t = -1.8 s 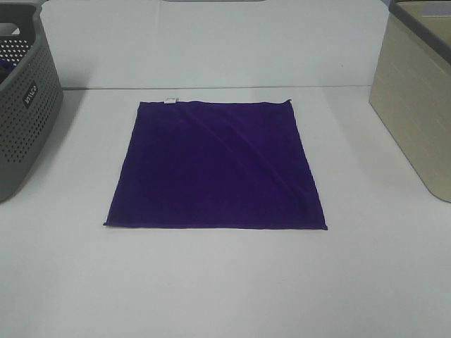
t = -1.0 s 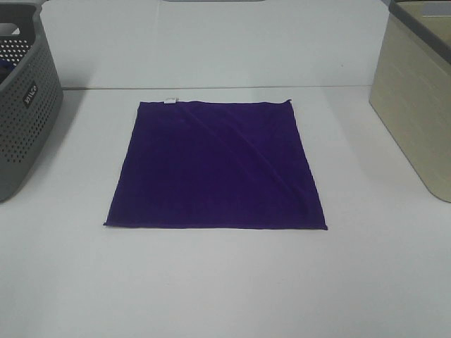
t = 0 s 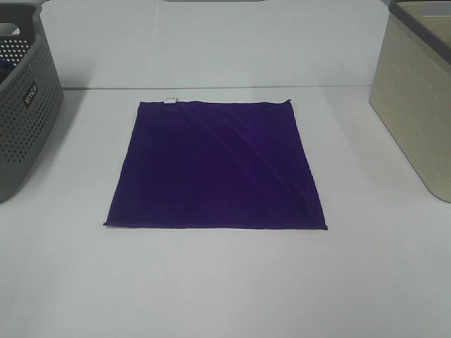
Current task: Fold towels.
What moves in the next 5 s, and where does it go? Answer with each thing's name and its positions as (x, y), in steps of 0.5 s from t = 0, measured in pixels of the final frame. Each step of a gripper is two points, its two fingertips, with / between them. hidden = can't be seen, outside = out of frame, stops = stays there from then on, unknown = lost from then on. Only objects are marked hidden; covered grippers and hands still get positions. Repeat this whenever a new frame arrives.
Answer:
left gripper: outside outside outside outside outside outside (85, 161)/(30, 169) (97, 178)/(44, 186) (101, 191)/(50, 197) (105, 197)/(56, 203) (107, 195)/(57, 202)
right gripper: outside outside outside outside outside outside (317, 137)/(369, 168) (328, 186)/(385, 206) (324, 185)/(377, 203) (314, 177)/(363, 196) (309, 178)/(353, 200)

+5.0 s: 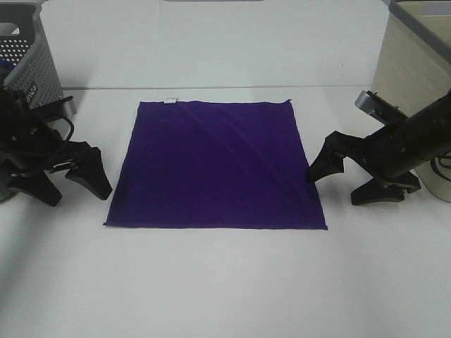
purple towel: (217, 166) (217, 166) (219, 169) (222, 173) (226, 178) (228, 167) (230, 143) (230, 132) (229, 128) (227, 130) (225, 134)
left gripper: (107, 195)/(57, 202) (120, 191)/(71, 204) (131, 195)/(90, 208) (140, 206)/(115, 214) (148, 217)/(139, 221) (151, 190)/(145, 194) (164, 135)/(158, 139) (173, 113)/(167, 116) (168, 110)/(163, 113) (173, 110)/(151, 110) (168, 116)/(128, 114)
right gripper: (309, 178)/(353, 200) (306, 177)/(349, 200) (303, 188)/(338, 207) (299, 209)/(321, 221) (295, 230)/(304, 234) (299, 200)/(304, 202) (304, 131)/(308, 133) (292, 101)/(297, 103) (291, 98)/(296, 100) (285, 101)/(304, 102) (286, 103)/(323, 104)

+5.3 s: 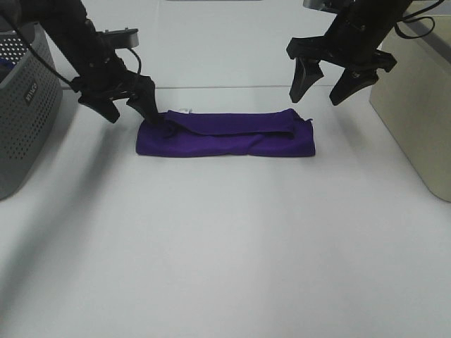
purple towel: (225, 134) (225, 134) (225, 134) (224, 134) (224, 134) (236, 133) (246, 132) (255, 132) (263, 132) stops
left gripper: (154, 120)/(114, 120) (144, 126)/(111, 138) (151, 127)/(126, 137) (158, 126)/(143, 134) (170, 125)/(163, 130) (207, 121)/(200, 125) (230, 114)/(214, 117) (250, 108)/(223, 107) (256, 99)/(218, 95) (192, 79)/(145, 70) outside
right gripper: (294, 100)/(334, 103) (298, 100)/(339, 104) (299, 102)/(341, 107) (300, 105)/(342, 110) (301, 105)/(343, 110) (301, 91)/(344, 98) (304, 77)/(348, 84) (309, 63)/(354, 70) (315, 50)/(362, 57) (330, 46)/(384, 50) outside

